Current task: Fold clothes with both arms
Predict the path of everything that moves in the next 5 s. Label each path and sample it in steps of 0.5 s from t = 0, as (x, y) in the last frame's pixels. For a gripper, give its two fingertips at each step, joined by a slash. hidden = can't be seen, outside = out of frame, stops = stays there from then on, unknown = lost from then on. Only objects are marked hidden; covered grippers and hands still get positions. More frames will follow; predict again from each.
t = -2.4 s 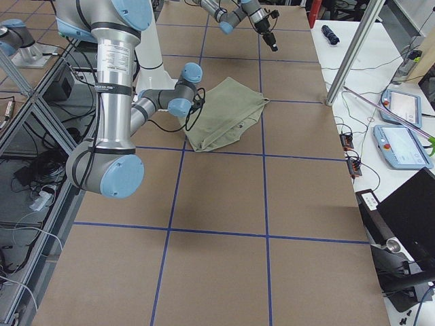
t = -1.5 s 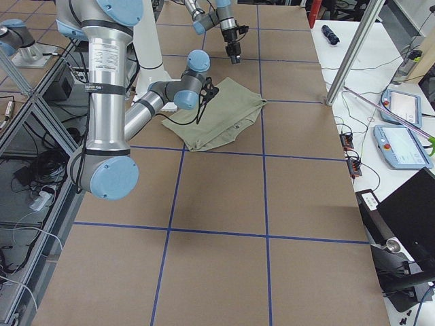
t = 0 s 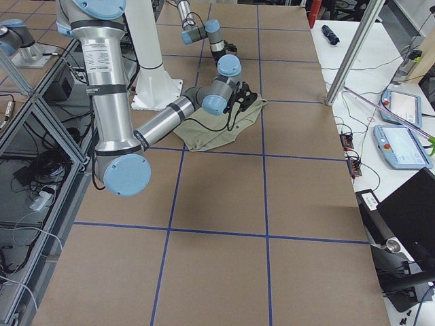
olive green shirt: (219, 115) (230, 107) (241, 99) (247, 95) (250, 94) (253, 93) stops
robot's left gripper: (224, 80)/(227, 81) (230, 79)/(230, 79) (255, 69)/(255, 69) (288, 64)/(288, 64) (285, 61)/(288, 62) (275, 55)/(278, 56) (273, 54)/(276, 55) stops
robot's right gripper: (243, 99)/(230, 112) (242, 99)/(229, 112) (243, 100)/(230, 113) (242, 97)/(230, 110) (244, 92)/(233, 105) (239, 92)/(233, 105) (230, 88)/(231, 100) (224, 90)/(229, 101) (219, 94)/(224, 103) (214, 97)/(220, 105) (213, 102)/(219, 109)

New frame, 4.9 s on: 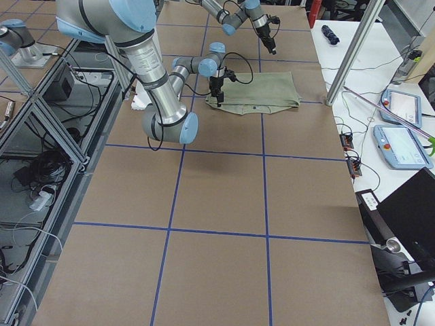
robot's right gripper: (213, 99)/(219, 107) (213, 111)/(219, 119) (214, 108)/(221, 116) (218, 102)/(221, 110) (222, 98)/(216, 108) (222, 101)/(214, 111) (225, 103)/(216, 113) (225, 106)/(216, 115) (225, 108)/(217, 115) (221, 111)/(221, 112) (223, 106)/(223, 107)

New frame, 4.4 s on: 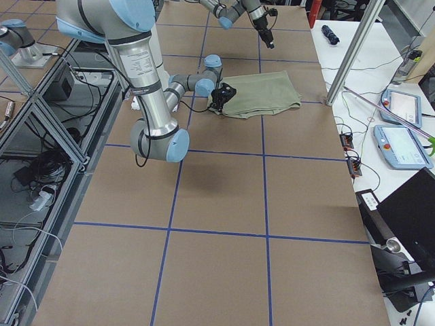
olive green shirt: (255, 95) (255, 95) (255, 94) (253, 95) (251, 95) (250, 96) (249, 96) (249, 96) (249, 96) (249, 96) (245, 96)
robot's left gripper: (269, 48)/(272, 49) (269, 48)/(272, 49) (268, 48)/(272, 48) (248, 54)/(253, 53) (218, 69)/(223, 70) (200, 75)/(206, 78) (196, 77)/(202, 80) (198, 78)/(203, 80) (198, 79)/(203, 81) stops
robot's right gripper: (221, 111)/(221, 112) (223, 107)/(223, 107) (223, 104)/(222, 104) (215, 102)/(215, 102) stops

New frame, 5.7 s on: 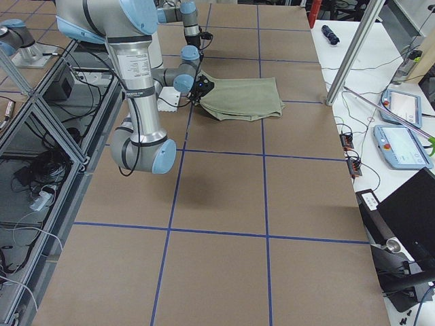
olive green shirt: (240, 97) (243, 98) (246, 98) (249, 99) stops
robot's left gripper: (198, 71)/(199, 71) (200, 63)/(200, 63) (221, 58)/(222, 58) (243, 62)/(243, 62) (258, 65)/(258, 65) (262, 69)/(262, 69) (267, 69)/(268, 70) (274, 65)/(277, 67) (275, 58)/(277, 61) (279, 32)/(277, 37) (280, 4)/(276, 10)
robot's right gripper: (199, 101)/(199, 102) (201, 97)/(200, 98) (225, 93)/(225, 93) (247, 96)/(246, 96) (261, 102)/(260, 103) (263, 103)/(263, 104) (267, 105)/(264, 108) (285, 108)/(278, 118) (292, 110)/(285, 122) (300, 141)/(296, 158) (298, 183)/(300, 204)

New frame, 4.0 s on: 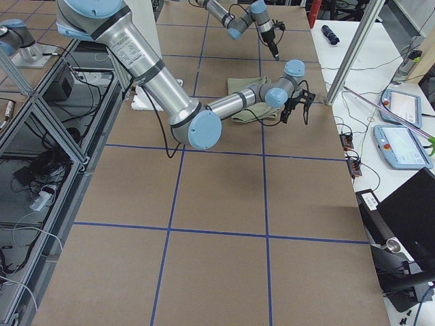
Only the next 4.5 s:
robot's left gripper: (275, 57)/(277, 60) (279, 31)/(277, 36) (280, 3)/(276, 9) outside outside outside outside outside stops
robot's right gripper: (292, 111)/(285, 123) (300, 143)/(296, 160) (298, 185)/(300, 206) (292, 194)/(296, 218) (289, 198)/(293, 221) (283, 201)/(287, 224) (276, 197)/(280, 219) (268, 194)/(272, 217) (265, 193)/(268, 216) (265, 193)/(269, 215)

